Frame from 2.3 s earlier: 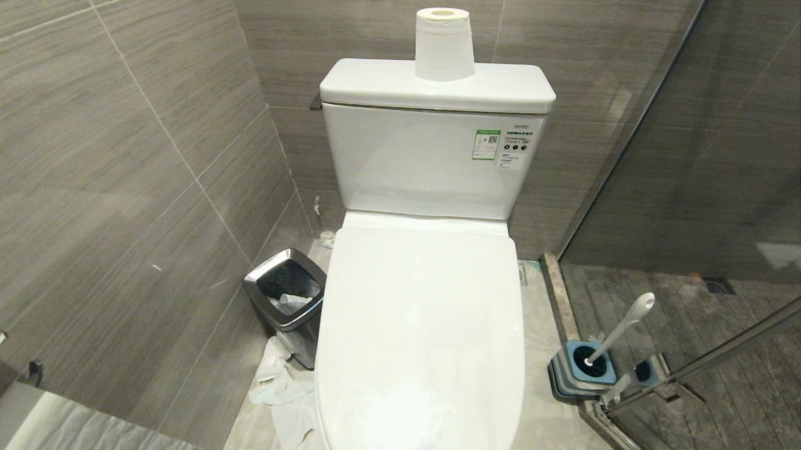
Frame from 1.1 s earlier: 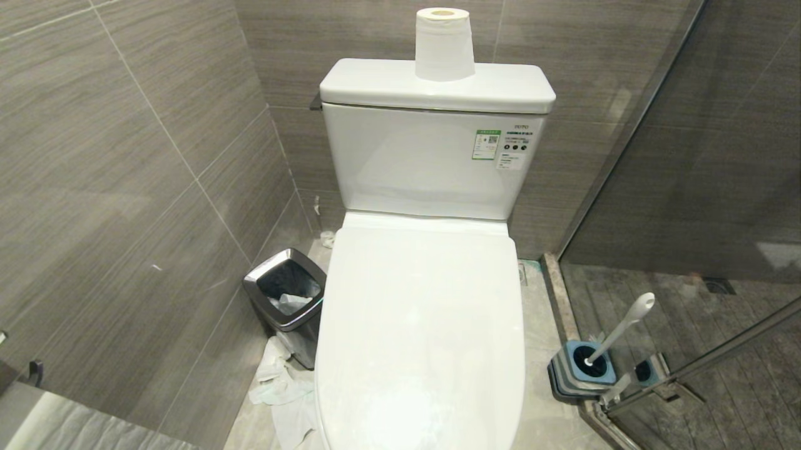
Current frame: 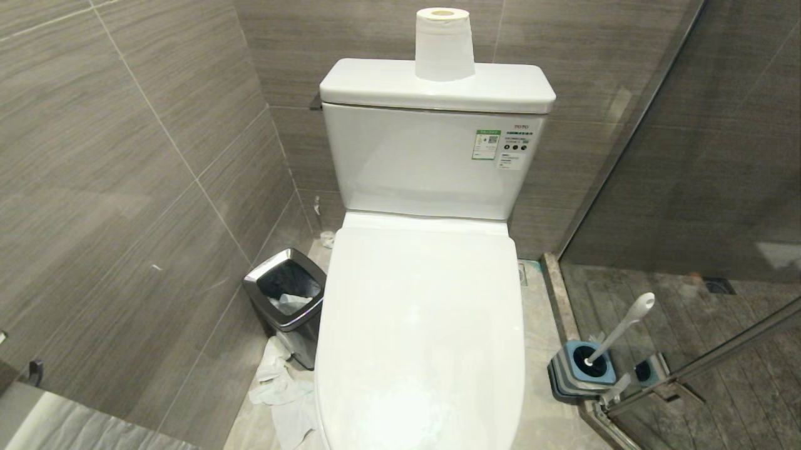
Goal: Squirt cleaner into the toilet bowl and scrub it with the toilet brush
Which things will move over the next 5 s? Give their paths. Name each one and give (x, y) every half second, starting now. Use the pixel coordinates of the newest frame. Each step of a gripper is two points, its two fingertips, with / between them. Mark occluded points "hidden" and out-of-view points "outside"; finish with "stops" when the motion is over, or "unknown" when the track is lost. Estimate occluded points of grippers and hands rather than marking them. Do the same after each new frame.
robot's left gripper: outside outside outside outside outside (76, 242)/(78, 242) (195, 262)/(197, 263) (263, 278)/(264, 279) (296, 297)/(297, 297) (298, 336)/(299, 336) (288, 353)/(294, 350)

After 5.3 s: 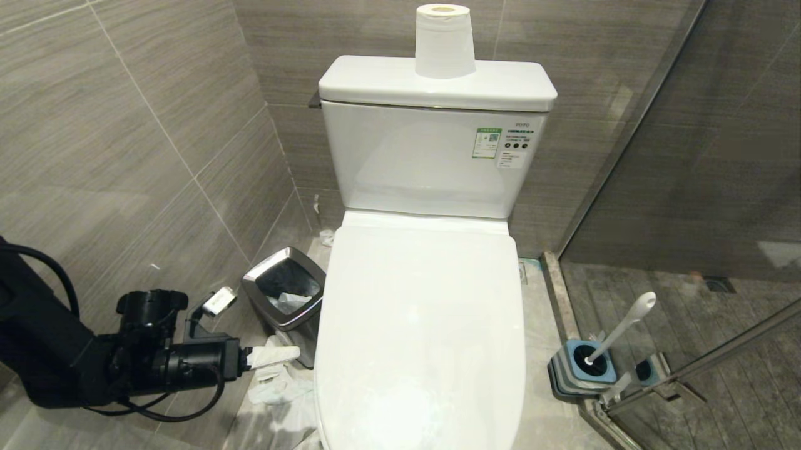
robot's left gripper: (287, 358)/(296, 354) (296, 373)/(306, 375) (307, 392)/(320, 394) (311, 397)/(327, 399) (317, 395)/(335, 401) (318, 398)/(339, 405) (319, 397)/(340, 404) (319, 392)/(337, 394) (322, 385)/(328, 372) (323, 389)/(320, 377) (326, 401)/(318, 392)

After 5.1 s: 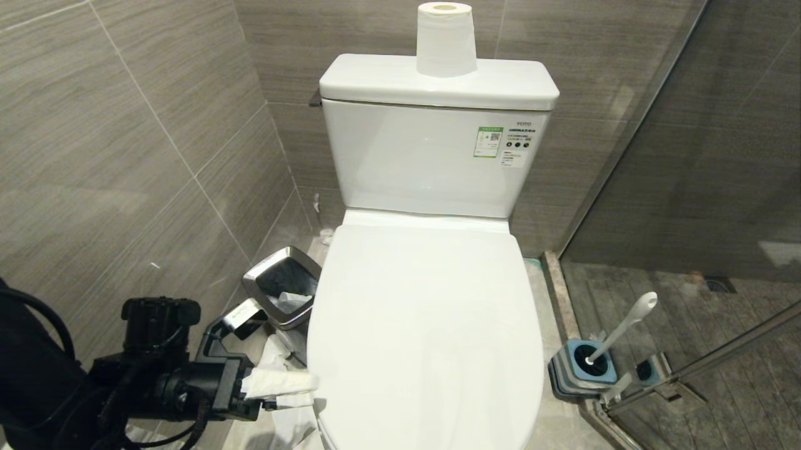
white toilet lid and seat: (425, 346) (425, 342) (427, 334) (429, 317) (433, 286) (435, 248) (433, 230) (433, 218) (433, 199) (436, 181) (436, 167)
robot's left gripper: (329, 400)/(320, 389) (337, 383)/(325, 367) (357, 375)/(347, 357) (355, 358)/(341, 334) (382, 311)/(382, 286) (414, 281)/(416, 233) (418, 267)/(414, 205) (413, 233)/(400, 158) (415, 188)/(403, 103) (411, 155)/(398, 65) (415, 138)/(408, 59)

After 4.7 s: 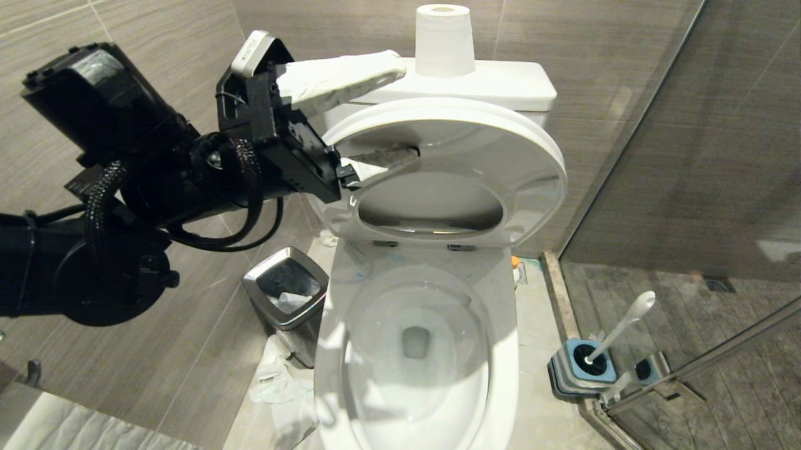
white toilet lid and seat: (436, 175) (437, 163) (437, 149) (437, 135) (437, 121) (435, 111) stops
robot's left gripper: (411, 148)/(401, 65) (417, 134)/(410, 56) (416, 109)/(414, 37) (402, 76)/(396, 3) (390, 48)/outside (388, 80)/(395, 44) (382, 98)/(400, 79) (376, 105)/(399, 96) (371, 105)/(397, 96) (366, 84)/(380, 39) (347, 98)/(372, 46)

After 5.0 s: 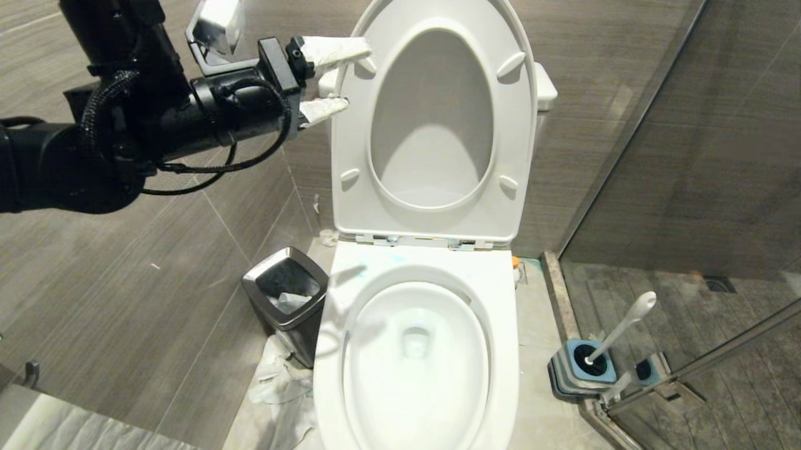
robot's left gripper: (347, 98)/(372, 46) (290, 80)/(342, 72) (188, 43)/(233, 20) outside outside outside outside outside outside outside outside

